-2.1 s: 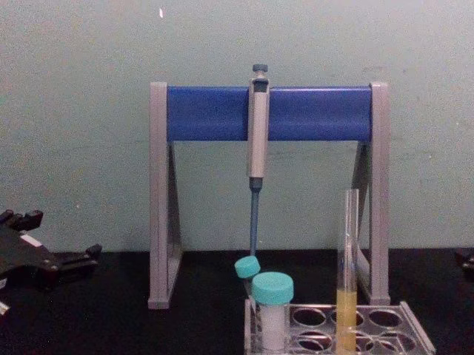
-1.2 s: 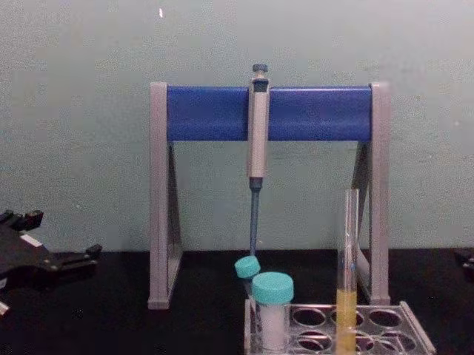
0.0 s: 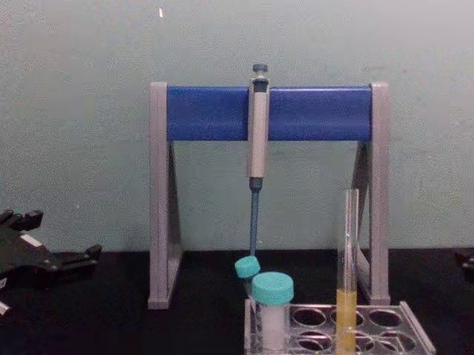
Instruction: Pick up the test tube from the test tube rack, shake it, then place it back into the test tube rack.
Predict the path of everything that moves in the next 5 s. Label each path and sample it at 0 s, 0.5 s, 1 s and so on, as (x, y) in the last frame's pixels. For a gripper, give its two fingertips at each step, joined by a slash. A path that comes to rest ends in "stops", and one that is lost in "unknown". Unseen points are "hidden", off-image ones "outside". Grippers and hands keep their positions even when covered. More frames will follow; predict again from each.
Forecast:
robot's right gripper: (461, 254)/outside (461, 254)/outside (461, 254)/outside (438, 250)/outside (396, 249)/(442, 229) (365, 258)/(401, 242) (335, 254)/(369, 241) (320, 250)/(354, 239) (322, 249)/(354, 239) (330, 246)/(346, 241) (336, 245)/(345, 242)

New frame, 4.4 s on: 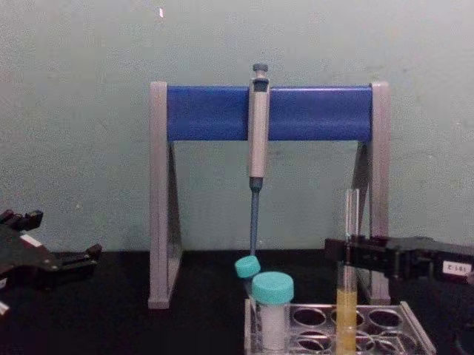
glass test tube with yellow liquid: (347, 278) (348, 274) (349, 270) (351, 250) (353, 218) (355, 186) (390, 189) (375, 200) (353, 189) (366, 190) (378, 202)
robot's right gripper: (328, 246)/(348, 240) (336, 245)/(345, 242) (335, 240)/(344, 237) (330, 223)/(338, 217) (337, 163)/(347, 158) (339, 154)/(348, 150) (373, 156)/(382, 151) (355, 169)/(364, 164) (335, 152)/(345, 148) (351, 152)/(361, 148) (369, 165)/(379, 160)

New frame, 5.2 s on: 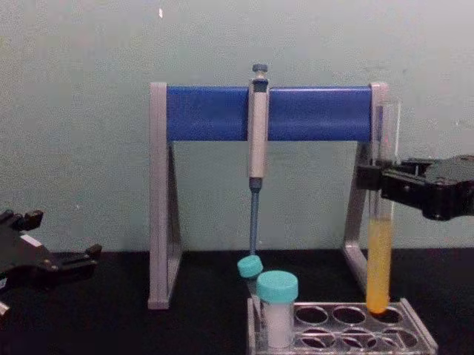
glass test tube with yellow liquid: (383, 207) (373, 193) (362, 178) (368, 181) (374, 184) (369, 185) (356, 184) (344, 184) (356, 183) stops
robot's right gripper: (362, 172)/(372, 167) (334, 153)/(344, 150) (348, 147)/(358, 144) (346, 148)/(356, 145) (349, 149)/(359, 146) (377, 167)/(387, 162) (324, 166)/(334, 162) (332, 150)/(342, 147) (341, 150)/(351, 146) stops

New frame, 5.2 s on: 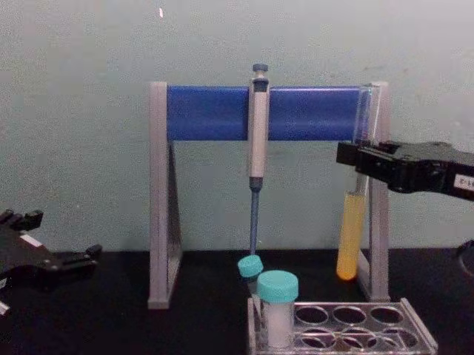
glass test tube with yellow liquid: (357, 183) (356, 187) (355, 192) (354, 205) (352, 219) (353, 236) (352, 257) (352, 273) (351, 277) (351, 278) (341, 278)
robot's right gripper: (342, 149)/(352, 146) (341, 151)/(352, 147) (340, 155)/(351, 151) (337, 172)/(347, 168) (335, 186)/(345, 182) (334, 204)/(344, 199) (336, 224)/(346, 219) (334, 244)/(344, 239) (333, 250)/(343, 245) (333, 250)/(343, 245) (322, 254)/(349, 240)

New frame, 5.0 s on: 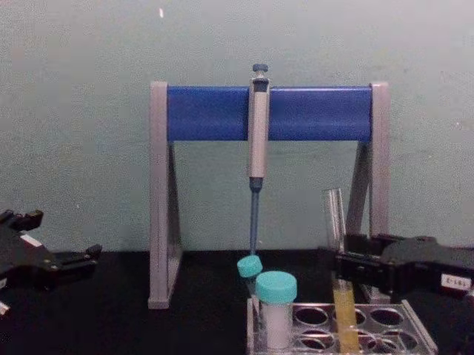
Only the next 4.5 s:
robot's right gripper: (322, 254)/(349, 240) (316, 258)/(357, 236) (336, 250)/(377, 227) (427, 239)/outside (440, 291)/outside (426, 315)/outside stops

